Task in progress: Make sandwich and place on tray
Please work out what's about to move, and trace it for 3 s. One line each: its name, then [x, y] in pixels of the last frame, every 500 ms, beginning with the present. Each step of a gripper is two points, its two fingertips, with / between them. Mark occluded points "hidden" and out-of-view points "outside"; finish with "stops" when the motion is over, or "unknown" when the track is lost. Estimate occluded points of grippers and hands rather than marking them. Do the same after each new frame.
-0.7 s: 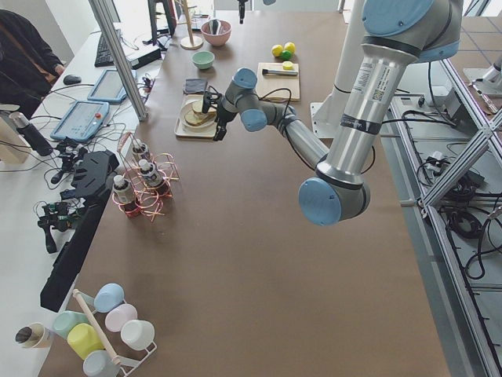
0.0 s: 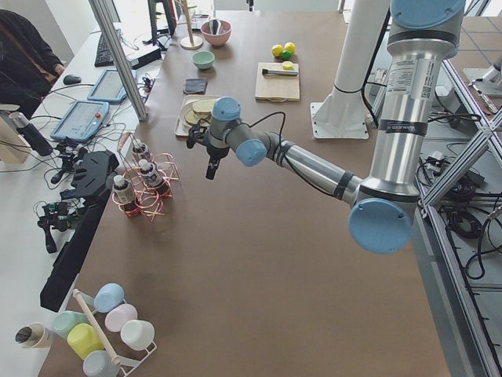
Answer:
robot's left gripper: [210, 178]/[216, 159] [196, 218]/[204, 196] [196, 241]/[206, 217] [203, 257]/[212, 231] [211, 266]/[219, 239] stops

